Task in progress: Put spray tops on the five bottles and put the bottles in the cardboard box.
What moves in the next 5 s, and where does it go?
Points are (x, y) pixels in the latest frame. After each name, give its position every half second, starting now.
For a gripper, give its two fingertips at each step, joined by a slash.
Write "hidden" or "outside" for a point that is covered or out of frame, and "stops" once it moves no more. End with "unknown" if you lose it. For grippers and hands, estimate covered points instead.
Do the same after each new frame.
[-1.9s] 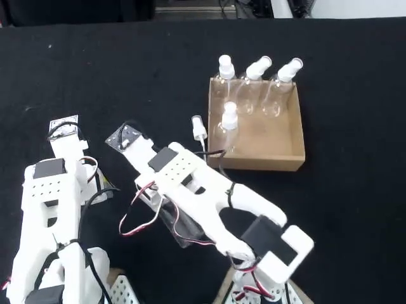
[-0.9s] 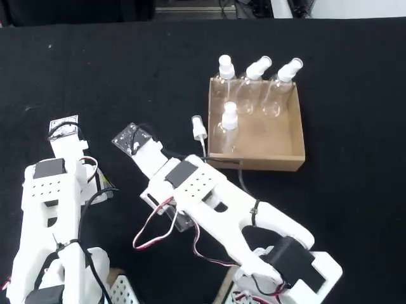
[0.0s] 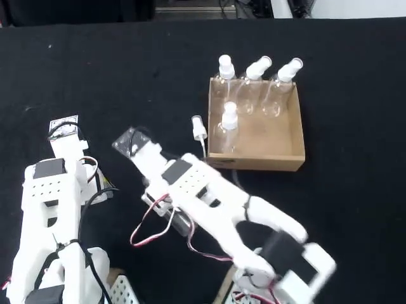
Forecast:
white spray top with tube: (202, 143) (202, 143) (202, 143) (202, 143) (202, 143) (202, 143) (197, 142) (184, 143) stops
clear plastic bottle: hidden (252, 146) (275, 154) (302, 165) (324, 174) (324, 174) (324, 174) (324, 174) (324, 174) (312, 177) (298, 181)
left gripper: (95, 193)/(110, 190) (99, 187)/(117, 182) (129, 184)/(150, 178) (165, 182)/(190, 175) (197, 184)/(224, 177) (203, 182)/(226, 175) (186, 184)/(200, 186) (127, 180)/(134, 186) (104, 176)/(120, 182) (113, 172)/(130, 182) (126, 168)/(143, 182)
right gripper: (186, 236)/(204, 222) (231, 172)/(256, 164) (262, 165)/(288, 162) (290, 173)/(316, 173) (313, 179)/(338, 183) (313, 179)/(338, 183) (313, 179)/(338, 183) (313, 179)/(338, 183) (313, 179)/(338, 183) (300, 183)/(325, 187) (283, 188)/(309, 192)

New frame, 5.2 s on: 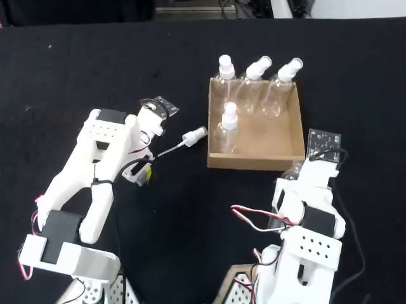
white spray top with tube: (181, 144) (181, 144) (181, 144) (181, 143) (180, 142) (181, 143) (181, 143) (179, 144) (167, 156) (151, 177) (141, 189)
left gripper: (132, 166)/(148, 182) (134, 163)/(149, 179) (136, 161)/(151, 176) (139, 159)/(151, 172) (142, 157)/(149, 164) (140, 158)/(151, 170) (140, 158)/(151, 169) (141, 158)/(148, 167) (129, 172)/(139, 182) (107, 193)/(127, 209) (102, 201)/(126, 220)

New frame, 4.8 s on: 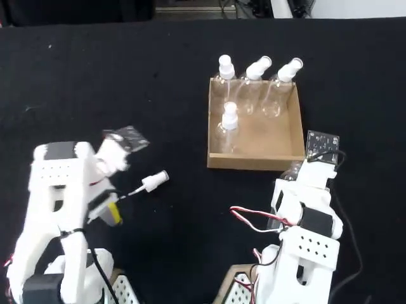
white spray top with tube: (141, 189) (141, 189) (141, 189) (139, 188) (134, 186) (122, 161) (114, 140) (116, 123) (123, 78) (139, 60) (147, 62)
clear plastic bottle: (291, 183) (290, 183) (290, 184) (290, 184) (290, 184) (294, 168) (220, 159) (184, 160) (182, 157) (181, 153) (181, 152)
left gripper: (94, 205)/(119, 225) (114, 194)/(135, 213) (133, 184)/(151, 202) (146, 177)/(160, 193) (147, 175)/(156, 187) (125, 156)/(134, 163) (117, 124)/(129, 127) (110, 95)/(124, 95) (113, 60)/(131, 57) (128, 46)/(148, 42) (131, 48)/(154, 46)
right gripper: (276, 191)/(302, 194) (276, 191)/(302, 195) (275, 191)/(301, 195) (275, 191)/(301, 195) (275, 191)/(301, 195) (278, 177)/(306, 180) (207, 166)/(233, 158) (168, 164)/(194, 149) (164, 158)/(191, 141) (162, 153)/(190, 134) (161, 151)/(189, 132)

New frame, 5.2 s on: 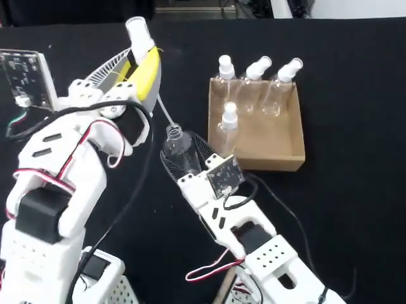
white spray top with tube: (150, 63) (163, 77) (175, 91) (187, 105) (181, 124) (182, 123) (182, 123) (183, 123) (183, 123) (183, 125) (182, 128)
clear plastic bottle: (181, 152) (185, 151) (188, 149) stops
left gripper: (133, 49)/(156, 47) (148, 63)/(170, 62) (163, 77)/(184, 77) (178, 91)/(199, 92) (163, 90)/(194, 92) (152, 67)/(183, 68) (147, 86)/(178, 87) (146, 98)/(178, 100) (160, 70)/(192, 75) (164, 79)/(194, 84) (159, 85)/(189, 91)
right gripper: (161, 151)/(189, 132) (165, 149)/(193, 131) (168, 147)/(196, 130) (172, 145)/(200, 129) (170, 145)/(195, 127) stops

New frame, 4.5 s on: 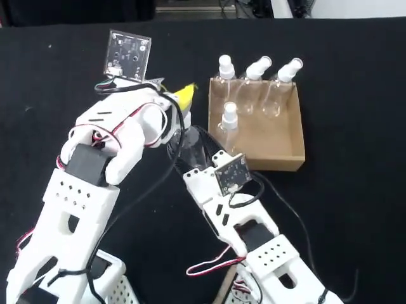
white spray top with tube: (183, 125) (182, 128) (182, 131) (182, 132) (183, 129) (209, 122) (250, 112) (291, 101) (382, 86) (391, 105) (382, 119)
clear plastic bottle: (189, 148) (189, 149) (189, 150) (189, 150) (189, 148) (211, 144) (249, 139) (286, 134) (362, 115) (371, 129) (364, 141)
left gripper: (164, 79)/(194, 84) (159, 85)/(189, 91) (154, 92)/(184, 97) (150, 95)/(180, 100) (147, 90)/(179, 95) (132, 101)/(164, 105) (110, 121)/(139, 123) (88, 142)/(115, 141) (103, 154)/(130, 156) stops
right gripper: (168, 144)/(195, 127) (168, 146)/(194, 128) (168, 147)/(194, 129) (168, 147)/(194, 129) (168, 145)/(194, 127) (189, 137)/(222, 123) (225, 126)/(266, 117) (261, 114)/(311, 111) (343, 101)/(390, 114) (355, 112)/(395, 129) (349, 126)/(388, 142)

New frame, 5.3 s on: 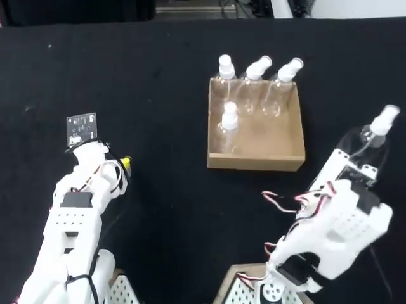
white spray top with tube: (377, 129) (387, 142) (400, 139) (401, 143) (403, 146) (403, 146) (403, 146) (403, 146) (403, 146) hidden hidden
clear plastic bottle: (360, 149) (369, 158) (379, 151) (380, 155) (380, 158) (380, 158) (380, 158) (380, 158) (380, 158) hidden hidden
right gripper: (346, 134)/(383, 150) (359, 140)/(391, 163) (375, 132)/(403, 156) (375, 135)/(403, 161) (376, 139)/(403, 166) (379, 134)/(404, 166) (382, 129)/(405, 166) (374, 138)/(402, 171) (363, 151)/(396, 178) (355, 157)/(388, 179) (358, 163)/(388, 182)

